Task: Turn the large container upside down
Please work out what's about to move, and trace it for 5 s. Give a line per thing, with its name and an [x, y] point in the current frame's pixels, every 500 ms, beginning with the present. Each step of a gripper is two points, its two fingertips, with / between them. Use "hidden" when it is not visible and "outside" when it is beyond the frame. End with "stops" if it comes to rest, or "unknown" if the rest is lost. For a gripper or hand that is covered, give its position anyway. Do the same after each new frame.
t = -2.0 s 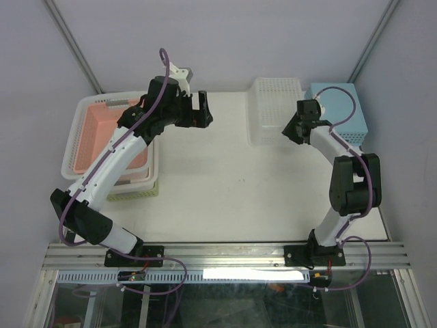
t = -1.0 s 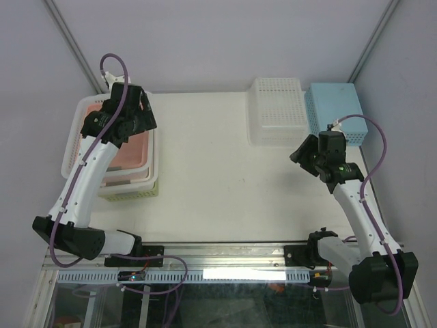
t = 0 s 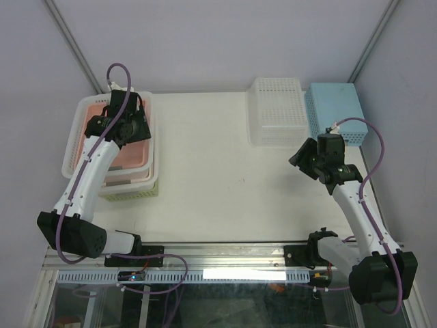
pink perforated basket: [113, 139] [115, 133] [134, 92] [167, 69] [259, 130] [277, 161] [273, 182] [268, 184] [261, 194] [261, 199] [262, 199]
robot's left gripper: [135, 137]/[146, 135] [139, 125]/[140, 125] [127, 81]/[128, 81] [174, 53]/[176, 53] [252, 114]/[253, 113] [278, 139]/[278, 138] [269, 159]/[269, 158] [260, 160]/[260, 159] [251, 166]/[252, 166] [232, 170]/[246, 167] [224, 150]/[243, 151]
robot's right gripper: [290, 159]/[300, 166] [290, 159]/[300, 166] [291, 158]/[301, 165] [308, 145]/[318, 153] [354, 134]/[369, 145] [353, 138]/[368, 150] [346, 140]/[362, 151] [342, 140]/[358, 151] [336, 142]/[351, 153] [300, 171]/[312, 181] [302, 196]/[315, 207]

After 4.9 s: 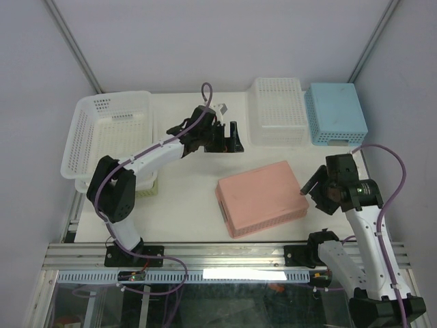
pink perforated basket: [262, 199] [262, 199] [262, 195] [266, 193] [273, 192] [288, 191] [301, 191] [312, 191] [329, 186] [330, 186] [337, 186]
robot's left gripper: [224, 150]/[243, 150] [223, 168]/[240, 170] [225, 179]/[241, 181] [236, 194]/[252, 198] [246, 192]/[262, 197] [257, 183]/[273, 186] [274, 183]/[288, 182] [268, 197]/[282, 195] [291, 188]/[301, 184] [258, 147]/[269, 150] [237, 142]/[252, 145]
robot's right gripper: [302, 193]/[316, 204] [294, 204]/[303, 213] [291, 197]/[296, 203] [297, 175]/[302, 181] [302, 165]/[314, 176] [310, 170]/[324, 181] [321, 178]/[336, 190] [313, 188]/[327, 199] [340, 165]/[354, 178] [291, 179]/[299, 184] [295, 177]/[302, 182]

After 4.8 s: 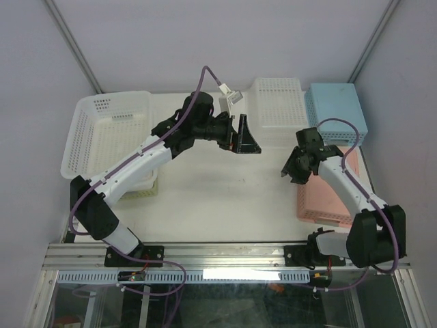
pink perforated basket: [330, 186] [350, 187] [357, 187] stops
large translucent white basket: [109, 135] [109, 135] [109, 135] [109, 135] [109, 135] [109, 133] [156, 119] [202, 108] [216, 120] [212, 121] [212, 127]
robot's left gripper: [246, 145]/[260, 149] [228, 136]/[245, 139] [185, 111]/[210, 113] [138, 119]/[166, 115] [147, 132]/[154, 131] [145, 124]/[148, 124] [131, 85]/[134, 84] [189, 81]/[190, 81] [208, 95]/[209, 94] [189, 99]/[189, 98] [182, 109]/[191, 93]
robot's right gripper: [283, 175]/[291, 179] [311, 180]/[319, 185] [318, 179]/[327, 186] [308, 162]/[318, 170] [305, 160]/[315, 169] [306, 160]/[316, 169] [307, 161]/[317, 170] [316, 147]/[326, 157] [318, 150]/[328, 160] [318, 154]/[329, 164] [317, 155]/[327, 165]

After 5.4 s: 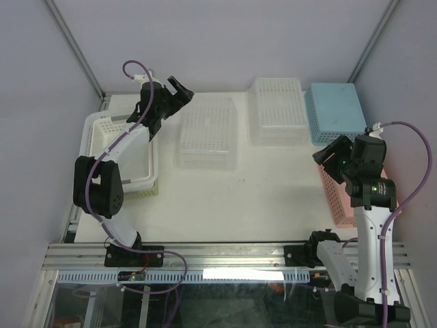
large translucent white basket: [208, 133] [208, 133] [210, 123] [213, 113] stops
white basket with grey handles: [121, 152] [121, 152] [121, 152] [121, 152] [121, 152] [121, 152] [121, 152] [120, 152] [119, 150] [124, 123] [163, 85]
robot's left gripper: [177, 106]/[193, 93] [197, 149]/[220, 151] [191, 156]/[213, 158] [201, 135]/[223, 136] [189, 111]/[215, 114] [114, 130]/[141, 122] [126, 149]/[151, 143] [131, 152]/[150, 148] [142, 149]/[144, 148] [135, 110]/[136, 110] [184, 68]/[185, 68]
robot's right gripper: [315, 155]/[325, 164] [313, 160]/[323, 169] [313, 160]/[324, 170] [314, 163]/[324, 173] [310, 167]/[320, 176] [308, 163]/[318, 172] [306, 162]/[316, 172] [306, 162]/[316, 172] [306, 163]/[316, 172] [306, 162]/[316, 172] [319, 152]/[330, 161]

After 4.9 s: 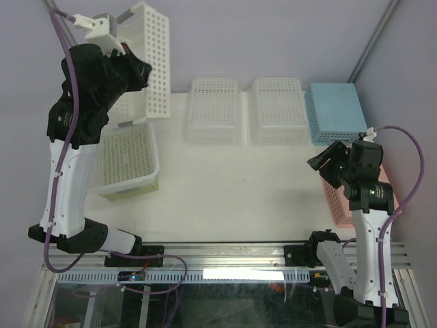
white basket with grey handles: [137, 68] [233, 128] [267, 148] [268, 177] [265, 180] [250, 180] [247, 179] [243, 178] [236, 175] [222, 165] [213, 161]
robot's left gripper: [150, 67]/[151, 67] [243, 121]/[244, 121] [259, 130]/[259, 130] [258, 157]/[258, 156] [250, 174]/[255, 162] [228, 181]/[245, 174] [226, 175]/[246, 175] [221, 171]/[241, 174] [215, 166]/[236, 169] [201, 155]/[225, 157] [190, 149]/[211, 146]
robot's right gripper: [309, 161]/[320, 170] [356, 143]/[373, 156] [370, 149]/[387, 164] [366, 151]/[383, 165] [364, 152]/[380, 167] [347, 154]/[362, 167] [299, 172]/[311, 184] [292, 178]/[304, 189] stops

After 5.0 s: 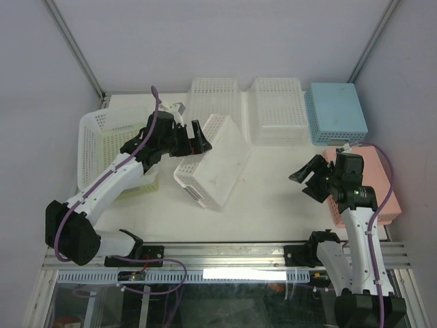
white basket with grey handles: [212, 161] [214, 163] [209, 162] [204, 164] [197, 186] [197, 186] [198, 186] [202, 189] [202, 189] [209, 192] [219, 195]
robot's left gripper: [191, 149]/[211, 146] [196, 154]/[214, 150] [184, 147]/[205, 143] [175, 147]/[197, 142] [179, 150]/[201, 147] [178, 156]/[200, 154] [210, 171]/[231, 172] [224, 162]/[241, 160] [191, 127]/[213, 126] [192, 134]/[214, 133] [191, 158]/[213, 159]
robot's right gripper: [290, 177]/[302, 188] [289, 177]/[301, 189] [289, 177]/[300, 188] [287, 177]/[299, 188] [286, 177]/[297, 189] [284, 177]/[296, 189] [283, 178]/[295, 189] [252, 194]/[264, 203] [214, 187]/[228, 194] [249, 187]/[259, 194] [265, 180]/[277, 189]

